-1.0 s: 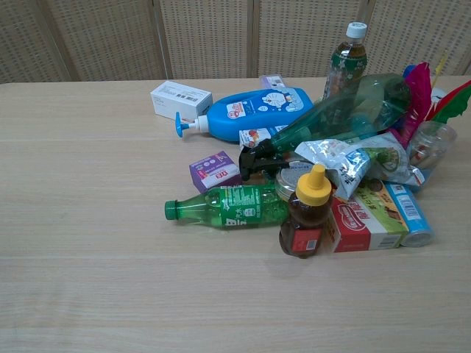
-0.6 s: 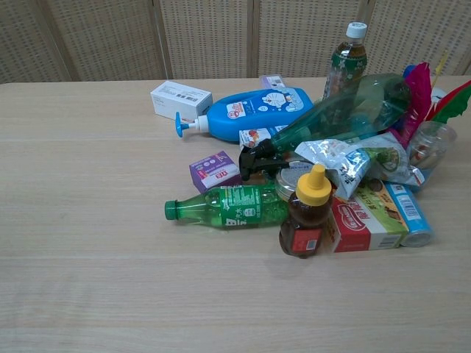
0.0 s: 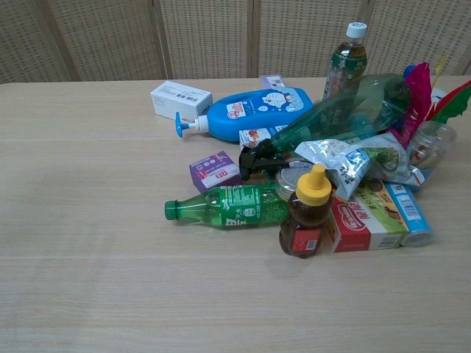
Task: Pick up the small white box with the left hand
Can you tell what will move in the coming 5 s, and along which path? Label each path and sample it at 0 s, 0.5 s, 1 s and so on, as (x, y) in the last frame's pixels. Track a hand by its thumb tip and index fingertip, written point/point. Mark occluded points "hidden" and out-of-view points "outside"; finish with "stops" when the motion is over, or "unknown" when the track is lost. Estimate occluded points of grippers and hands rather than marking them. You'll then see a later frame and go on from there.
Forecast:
small white box: (182, 101) (182, 101) (182, 101) (182, 101) (182, 101) (162, 108) (133, 126) (121, 135) (121, 136) (120, 142) (114, 163)
left robot hand: outside (49, 137)/(82, 80) (121, 119)/(141, 77) (167, 118)/(181, 78) (185, 127)/(196, 90) (162, 139)/(175, 102) (113, 161)/(137, 121) (65, 172)/(96, 124) (88, 150)/(107, 106) (100, 170)/(122, 126) (92, 194)/(122, 144)

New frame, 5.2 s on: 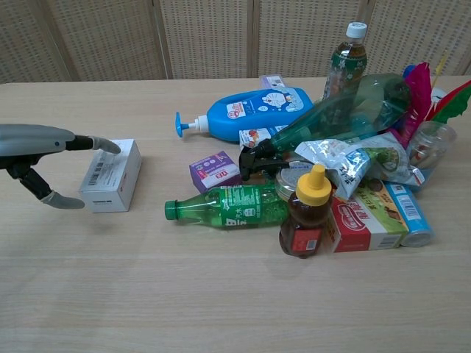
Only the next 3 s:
small white box: (111, 176) (111, 176) (113, 176) (123, 175) (123, 171) (116, 133) (102, 41)
left robot hand: (83, 205)/(119, 151) (74, 172)/(115, 116) (81, 181)/(124, 129) (106, 189)/(153, 140) (115, 189)/(159, 145) (115, 147)/(134, 109) (102, 54)/(112, 7)

